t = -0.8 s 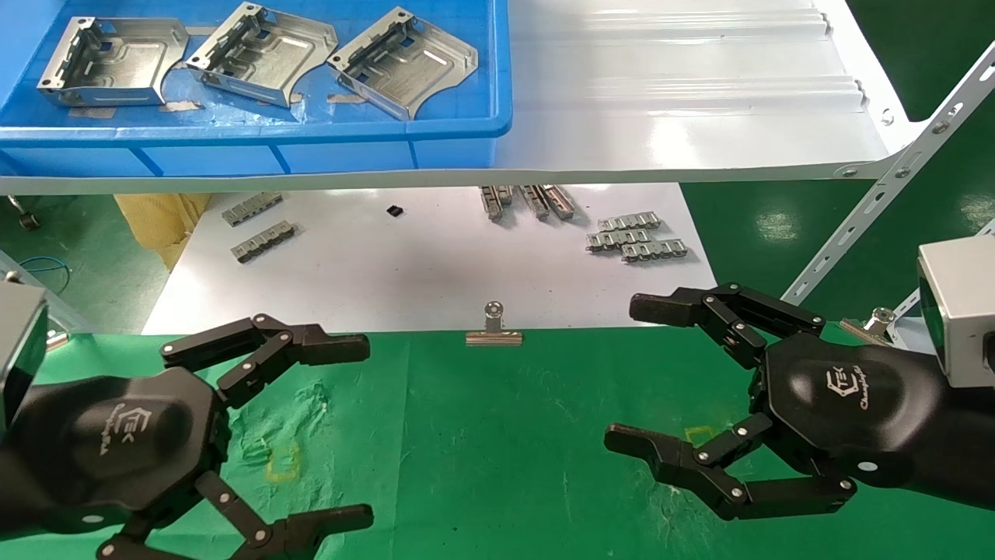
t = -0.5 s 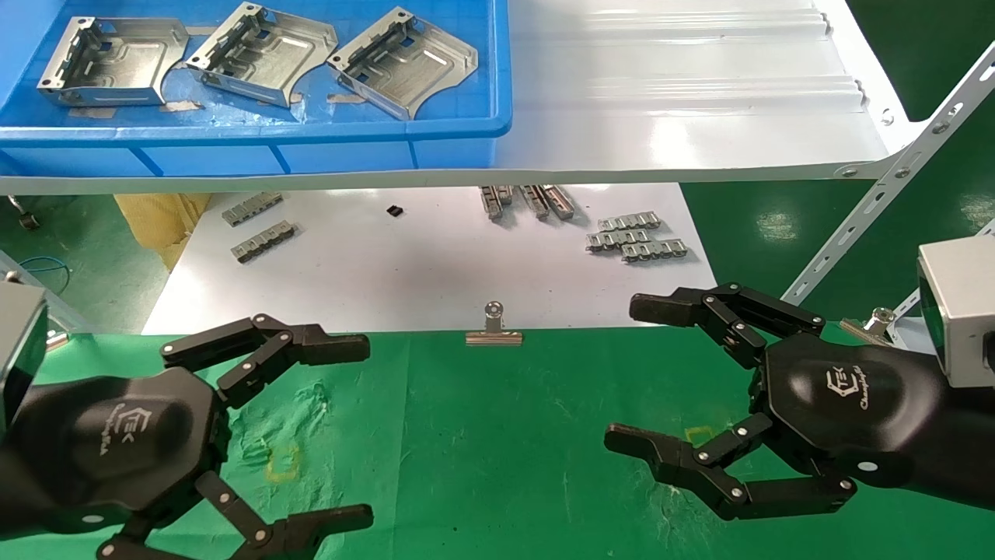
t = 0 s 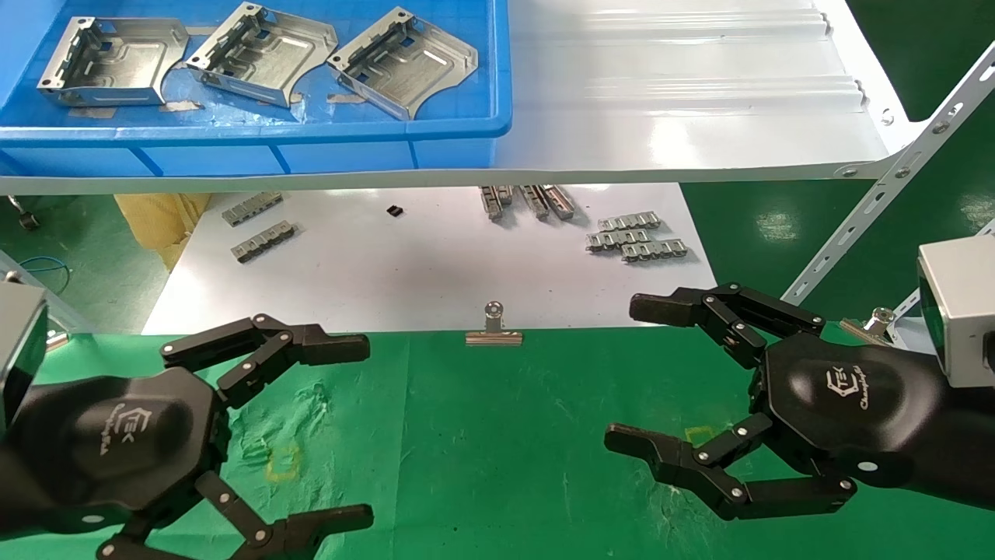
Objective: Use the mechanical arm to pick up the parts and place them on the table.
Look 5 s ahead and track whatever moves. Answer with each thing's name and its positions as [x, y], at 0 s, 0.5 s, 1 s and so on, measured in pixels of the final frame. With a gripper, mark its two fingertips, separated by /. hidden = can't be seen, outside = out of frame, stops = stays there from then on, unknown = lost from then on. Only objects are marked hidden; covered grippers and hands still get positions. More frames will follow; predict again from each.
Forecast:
silver metal bracket: [404, 64] [404, 64] [404, 64] [404, 64] [404, 64] [404, 64] [404, 64] [397, 62] [387, 30] [371, 11] [347, 96]
left gripper: [368, 347]/[372, 515] [368, 347]/[372, 515] [364, 172]/[398, 286] [360, 26]/[417, 87] [357, 0]/[406, 25] [357, 2]/[408, 35] [362, 7]/[405, 39] [375, 17]/[395, 33] [372, 8]/[381, 12] [350, 0]/[361, 0] [348, 52]/[358, 63]
right gripper: [631, 306]/[606, 437] [630, 306]/[605, 436] [614, 320]/[595, 410] [600, 335]/[588, 386] [594, 352]/[591, 367] stops

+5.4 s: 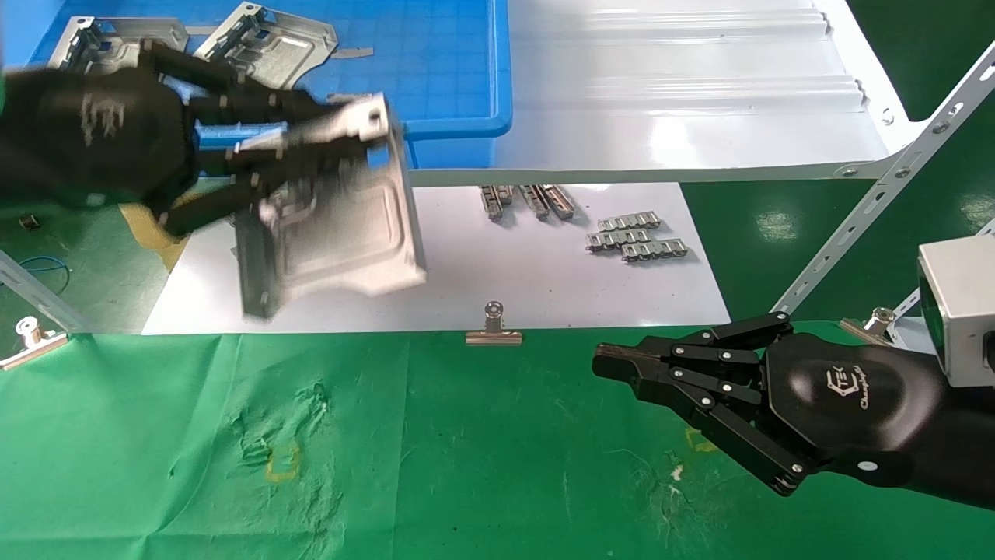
silver metal bracket: [326, 207] [305, 311] [284, 415] [268, 493] [271, 479] stops
left gripper: [358, 121]/[367, 146] [343, 235]/[348, 257] [328, 348]/[328, 367] [314, 435]/[312, 452] [311, 421]/[309, 442] [312, 408]/[308, 447] [329, 395]/[319, 478] [358, 389]/[343, 512] [369, 371]/[362, 510] [370, 361]/[368, 512] [371, 350]/[374, 514]
right gripper: [595, 353]/[592, 366] [595, 353]/[592, 366] [595, 353]/[592, 366] [595, 353]/[592, 366] [595, 353]/[592, 366] [595, 353]/[592, 366] [595, 353]/[592, 366] [597, 346]/[590, 374] [605, 330]/[591, 395] [617, 319]/[598, 414] [629, 309]/[605, 433]

